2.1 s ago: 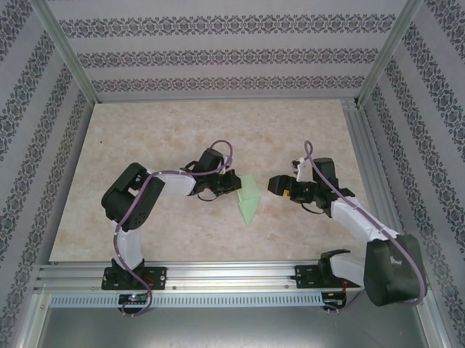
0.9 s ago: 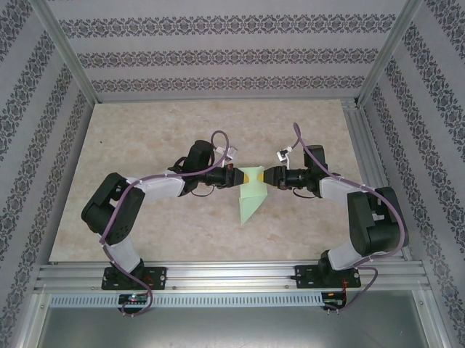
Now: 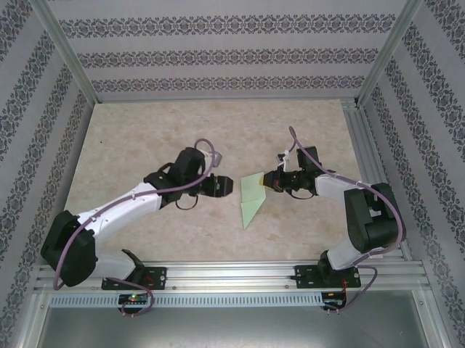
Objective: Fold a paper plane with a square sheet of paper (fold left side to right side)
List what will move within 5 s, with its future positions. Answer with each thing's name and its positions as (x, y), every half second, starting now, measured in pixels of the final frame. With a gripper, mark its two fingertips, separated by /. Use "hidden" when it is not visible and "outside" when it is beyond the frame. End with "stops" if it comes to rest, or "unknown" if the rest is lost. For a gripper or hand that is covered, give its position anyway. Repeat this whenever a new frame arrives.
robot's left gripper: (219, 185)/(232, 186) (244, 210)/(258, 217) (244, 209)/(256, 217) (243, 212)/(253, 219) (245, 212)/(253, 217) (245, 214)/(250, 217) (252, 213)/(252, 213) (256, 208)/(257, 208) (260, 208)/(260, 208) (260, 208)/(260, 208) (256, 210)/(256, 210)
robot's right gripper: (259, 183)/(259, 183) (262, 185)/(262, 186) (262, 187)/(262, 187) (262, 188)/(262, 188) (263, 190)/(263, 190) (263, 191)/(265, 193) (272, 181)/(279, 187) (278, 188)/(281, 191) (268, 189)/(268, 189) (265, 190)/(265, 190) (264, 185)/(267, 189)

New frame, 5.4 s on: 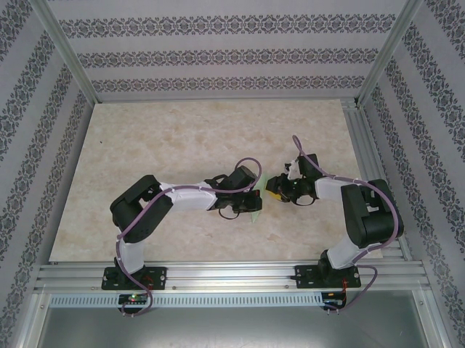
robot's left gripper: (259, 206)/(260, 206) (262, 205)/(263, 205) (260, 205)/(261, 204) (261, 202)/(261, 202) (261, 203)/(261, 203) (256, 208)/(260, 206) (245, 186)/(250, 183) (248, 186)/(254, 183) (252, 185)/(256, 182) stops

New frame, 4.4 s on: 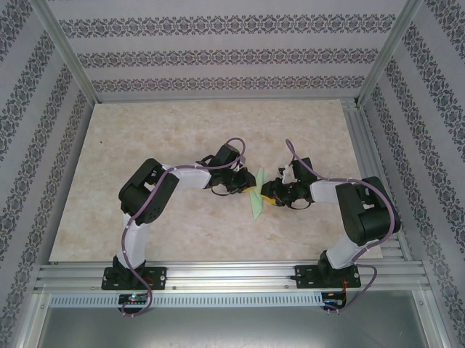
robot's right gripper: (258, 194)/(263, 198) (258, 194)/(263, 198) (257, 193)/(263, 198) (260, 189)/(265, 194) (266, 174)/(266, 174) (265, 173)/(265, 173) (264, 174)/(264, 174) stops

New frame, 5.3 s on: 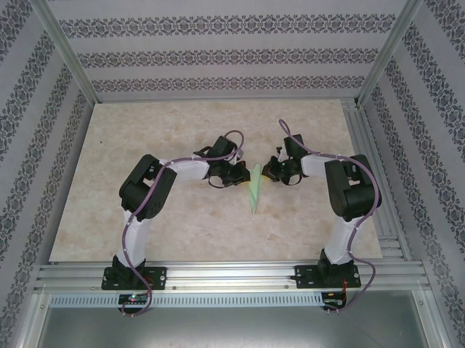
robot's right gripper: (262, 175)/(262, 175) (261, 175)/(261, 175) (261, 175)/(261, 175) (261, 175)/(261, 175) (260, 174)/(262, 176) (258, 179)/(260, 180) (248, 189)/(250, 190) (248, 192)/(249, 193) stops

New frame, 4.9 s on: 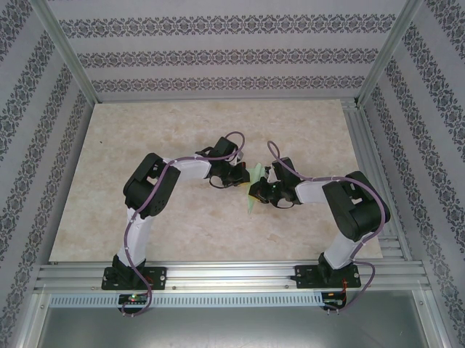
robot's left gripper: (248, 182)/(248, 181) (235, 168)/(241, 165) (236, 197)/(240, 196) (251, 212)/(253, 211) stops
robot's right gripper: (248, 195)/(249, 196) (248, 195)/(249, 196) (248, 195)/(249, 196) (247, 195)/(249, 196) (247, 195)/(249, 196) (247, 195)/(248, 196) (247, 195)/(248, 196) (247, 194)/(248, 195) (249, 193)/(251, 194) (253, 184)/(255, 185) (257, 170)/(258, 171)

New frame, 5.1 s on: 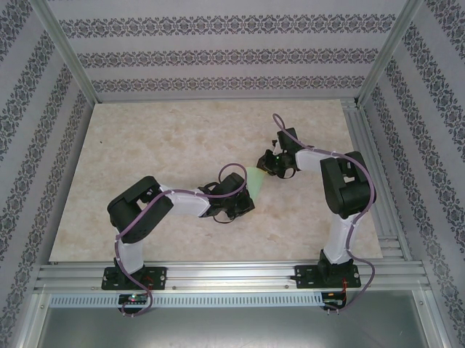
robot's left gripper: (251, 209)/(252, 208) (251, 209)/(252, 208) (251, 209)/(252, 208) (251, 209)/(252, 208) (251, 209)/(252, 208) (251, 208)/(252, 208) (251, 208)/(252, 208) (251, 208)/(252, 208) (251, 208)/(252, 208) (251, 209)/(252, 208) (249, 219)/(249, 219)
robot's right gripper: (257, 167)/(259, 169) (265, 161)/(267, 162) (258, 177)/(260, 178) (251, 192)/(251, 193) (251, 194)/(252, 195) (253, 188)/(254, 188) (261, 172)/(262, 173) (265, 163)/(266, 163) (264, 158)/(266, 159) (250, 180)/(252, 181) (249, 179)/(251, 180)

